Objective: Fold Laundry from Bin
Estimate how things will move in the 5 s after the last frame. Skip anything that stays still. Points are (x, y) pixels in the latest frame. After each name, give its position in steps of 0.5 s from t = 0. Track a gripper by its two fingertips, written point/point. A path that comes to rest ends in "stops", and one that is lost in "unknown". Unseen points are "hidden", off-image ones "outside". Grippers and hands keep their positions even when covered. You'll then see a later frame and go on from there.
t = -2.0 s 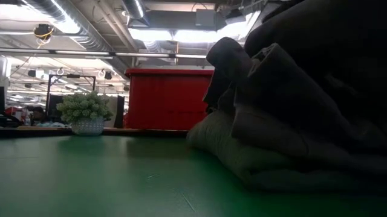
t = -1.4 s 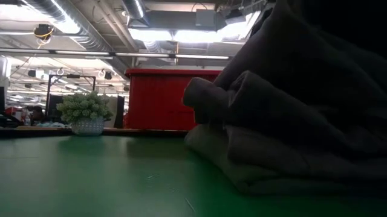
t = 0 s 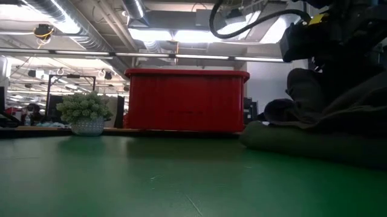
stack of folded dark clothes: (333, 124) (333, 119) (333, 116) (342, 117) (354, 118) (356, 122) (365, 127) (370, 130) (372, 133) stops
right gripper: (327, 110)/(333, 108) (306, 93)/(313, 91) (267, 94)/(272, 94) (278, 117)/(282, 117) (317, 134)/(322, 134) (335, 136)/(341, 136) (368, 138)/(373, 138) (378, 133)/(385, 133) (368, 119)/(371, 118) (244, 68)/(248, 64) (199, 54)/(201, 53)

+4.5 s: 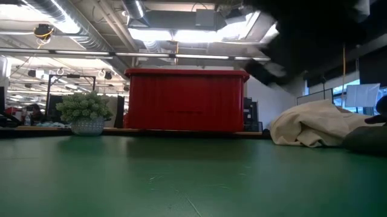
red plastic bin: (187, 100) (187, 100) (187, 100) (187, 100) (187, 100) (187, 100) (187, 100) (187, 102) (195, 104) (206, 101) (206, 101)
left gripper: outside (160, 18)/(162, 16) (166, 35)/(168, 33) (168, 40)/(170, 38) (169, 54)/(171, 53) (171, 61)/(173, 59) (167, 78)/(166, 75) (166, 85)/(165, 83) (168, 84)/(167, 82) (173, 79)/(172, 77) (173, 79)/(172, 77)
right gripper: (244, 68)/(248, 64) (199, 54)/(201, 53) (182, 55)/(184, 53) (193, 41)/(194, 39) (200, 37)/(202, 35) (208, 45)/(210, 43) (214, 45)/(216, 43) (218, 50)/(220, 48) (219, 64)/(222, 64) (223, 87)/(229, 89) (216, 102)/(219, 103)

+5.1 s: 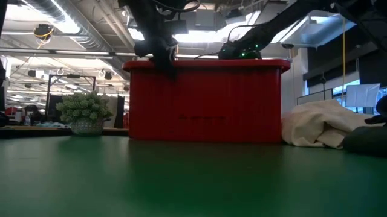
red plastic bin: (206, 101) (209, 101) (199, 102) (191, 101) stops
teal shorts with white mesh lining: hidden (216, 90) (222, 59) (222, 43) (237, 37) (276, 41) (227, 82) (235, 73) (261, 76) (259, 77) (259, 78)
left gripper: (174, 79)/(172, 77) (180, 81)/(178, 79) (177, 85)/(176, 83) (172, 86)/(172, 83) (171, 74)/(172, 72) (173, 46)/(175, 44) outside (172, 32)/(183, 27) (135, 45)/(163, 34) (138, 48)/(159, 37) (129, 56)/(155, 44)
right gripper: (215, 105)/(218, 105) (213, 37)/(217, 36) outside outside outside outside outside outside outside outside outside

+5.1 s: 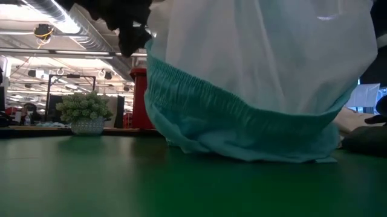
teal shorts with white mesh lining: (259, 78) (259, 80) (260, 80) (262, 81) (253, 83) (236, 86) (219, 80) (216, 90) (214, 100) (212, 111) (212, 111)
left gripper: (126, 57)/(154, 46) (118, 59)/(148, 49) (132, 66)/(149, 59) (142, 67)/(157, 61) (147, 54)/(159, 48) (151, 31)/(154, 30) (146, 34)/(149, 31) (146, 45)/(149, 43) (146, 56)/(148, 54) (145, 68)/(148, 66) (145, 68)/(148, 66)
right gripper: outside outside outside outside outside outside outside outside outside (203, 86)/(206, 88) (210, 78)/(216, 80)

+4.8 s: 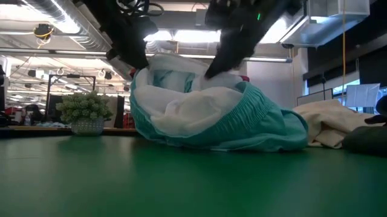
teal shorts with white mesh lining: (212, 111) (212, 111) (212, 112) (213, 110) (212, 102) (206, 105) (203, 112) (203, 112) (203, 103) (203, 90) (201, 77)
left gripper: (145, 68)/(148, 66) (145, 68)/(148, 66) (145, 68)/(148, 66) (145, 64)/(148, 62) (146, 47)/(149, 45) (136, 45)/(140, 42) (125, 62)/(128, 61) (114, 94)/(118, 93) (117, 87)/(120, 86) (125, 61)/(129, 59) (130, 47)/(133, 45)
right gripper: (205, 77)/(208, 78) (220, 80)/(232, 83) (239, 94)/(256, 95) (263, 101)/(270, 101) (258, 79)/(262, 78) (256, 70)/(259, 69) (256, 70)/(259, 70) (255, 71)/(259, 70) (256, 60)/(259, 59) (256, 42)/(260, 42) (256, 33)/(261, 33)

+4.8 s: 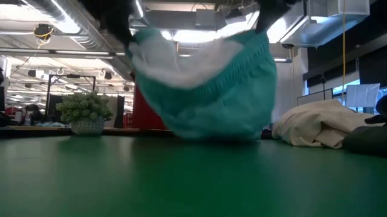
teal shorts with white mesh lining: (204, 83) (197, 70) (191, 58) (184, 45) (184, 60) (185, 72) (188, 77) (193, 83) (197, 90) (191, 107) (181, 125)
left gripper: (130, 47)/(133, 45) outside outside outside outside outside outside outside (111, 11)/(114, 8) (66, 40)/(71, 38) (11, 77)/(17, 76)
right gripper: (256, 33)/(261, 33) outside outside outside outside outside (269, 19)/(273, 19) (275, 33)/(278, 34) (281, 48)/(284, 49) (287, 47)/(291, 49) (294, 42)/(299, 45)

